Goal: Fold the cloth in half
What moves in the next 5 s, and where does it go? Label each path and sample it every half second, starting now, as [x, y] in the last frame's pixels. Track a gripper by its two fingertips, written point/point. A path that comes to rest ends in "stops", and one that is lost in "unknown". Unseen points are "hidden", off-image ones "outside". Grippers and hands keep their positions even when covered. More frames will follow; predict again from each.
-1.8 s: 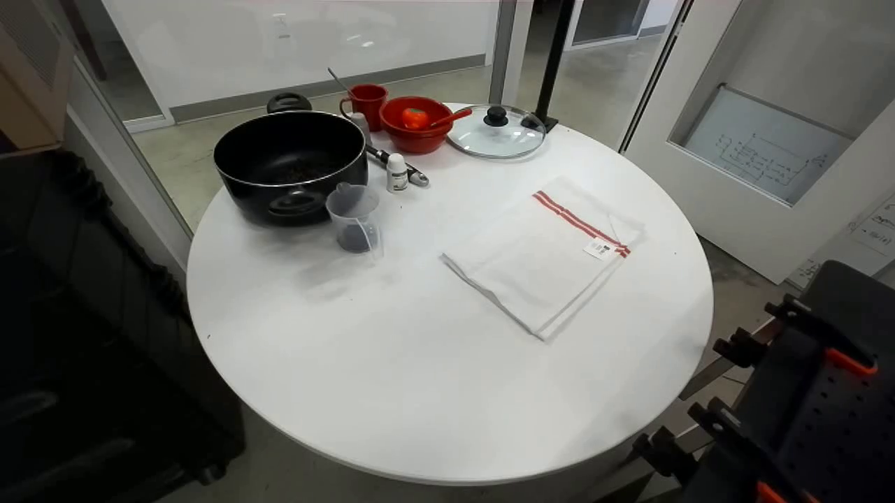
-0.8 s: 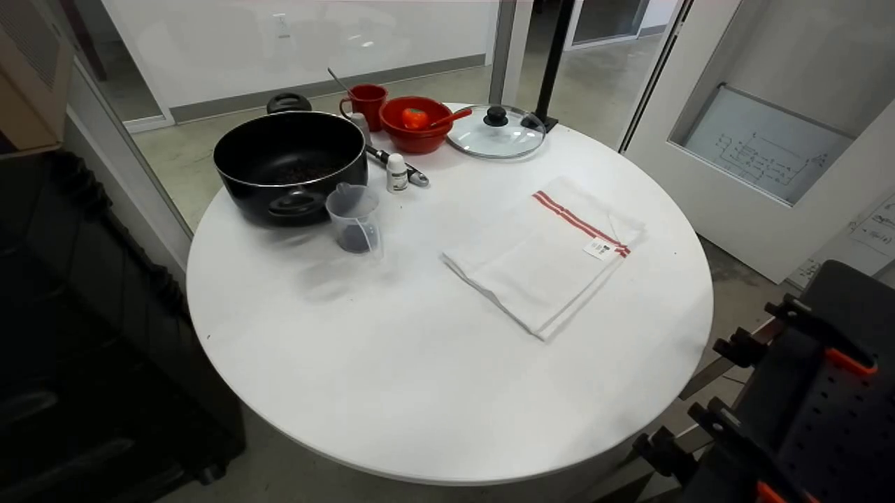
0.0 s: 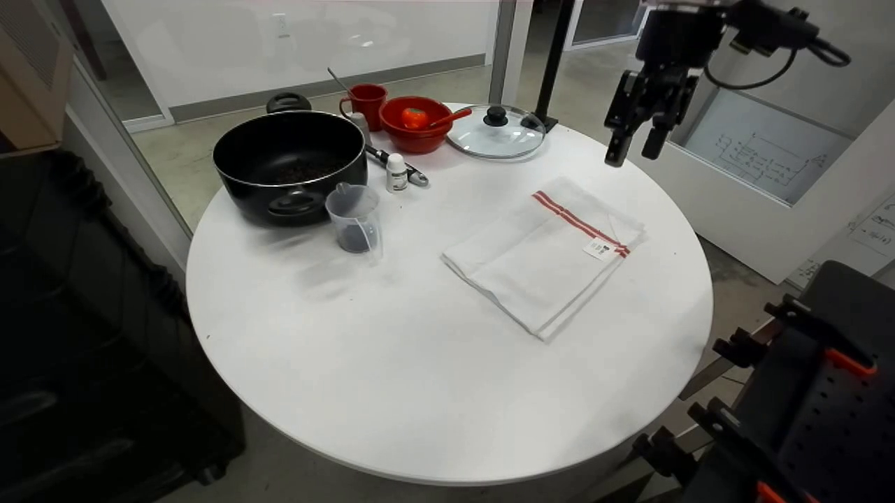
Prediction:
gripper: [648, 158]/[615, 167] [656, 192]/[624, 207] [655, 182]/[629, 194] [659, 193]/[640, 207] [629, 198]/[624, 218] [606, 198]/[595, 209] [608, 200]/[597, 211] [606, 203]/[595, 214] [601, 195]/[586, 205] [597, 204]/[582, 212] [590, 216]/[581, 220]

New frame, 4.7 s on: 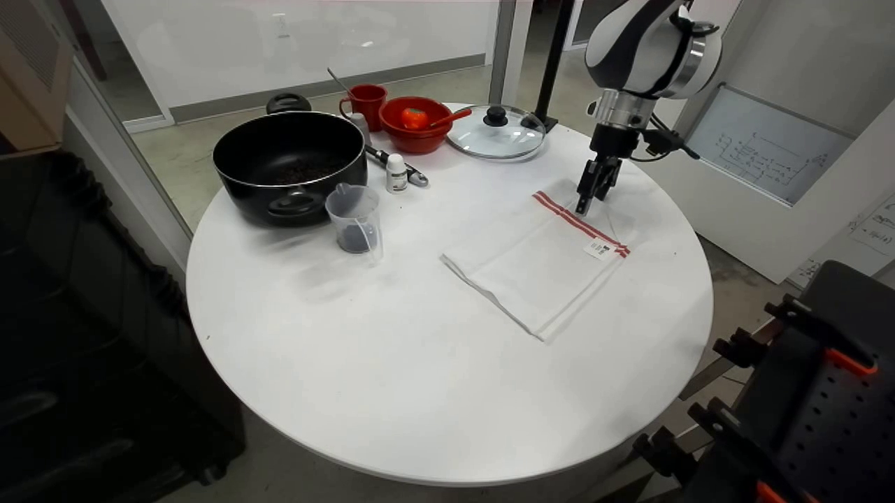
white cloth with red stripes: [545, 256] [547, 254] [550, 251] [557, 231] [571, 201] [571, 200] [561, 218] [551, 236] [545, 218] [539, 190] [540, 186]
gripper: [596, 209]/[582, 216] [588, 215]/[582, 218] [585, 213]/[583, 213] [585, 200]/[584, 200] [602, 164]/[600, 165] [606, 160]/[604, 161] [571, 201]/[569, 202] [564, 216]/[562, 217] [559, 175]/[557, 176] [559, 132]/[557, 133] [558, 130]/[556, 131]

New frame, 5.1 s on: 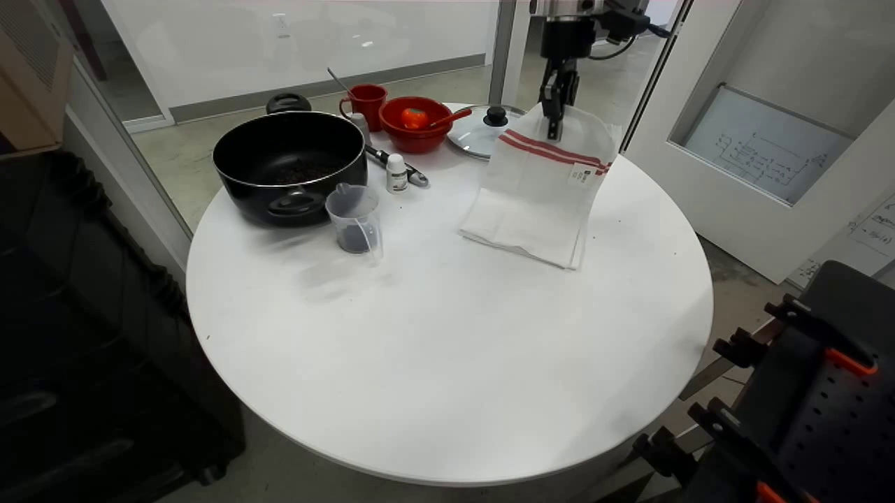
white cloth with red stripes: [540, 189] [539, 219] [540, 227] [541, 233] [541, 235] [541, 235] [541, 235] [541, 235] [541, 234] [539, 230] [535, 226]
gripper: [556, 142]/[555, 143] [556, 211]/[555, 213] [569, 228]/[568, 244] [576, 213]/[575, 241] [567, 215]/[565, 228] [567, 202]/[564, 210] [566, 196]/[560, 211] [550, 216]/[546, 230] [545, 223]/[545, 226] [546, 215]/[545, 216] [542, 184]/[542, 184]

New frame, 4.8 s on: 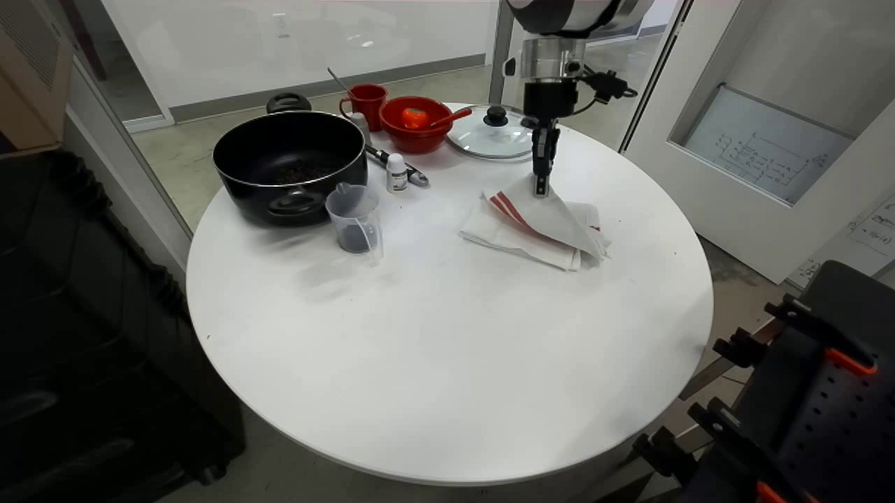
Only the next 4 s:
gripper: [543, 196]/[543, 197] [542, 181]/[542, 181] [519, 207]/[518, 208] [510, 217]/[504, 222] [531, 207]/[517, 219] [586, 218]/[573, 234] [593, 208]/[578, 222] [570, 171]/[561, 192] [548, 142]/[531, 165]

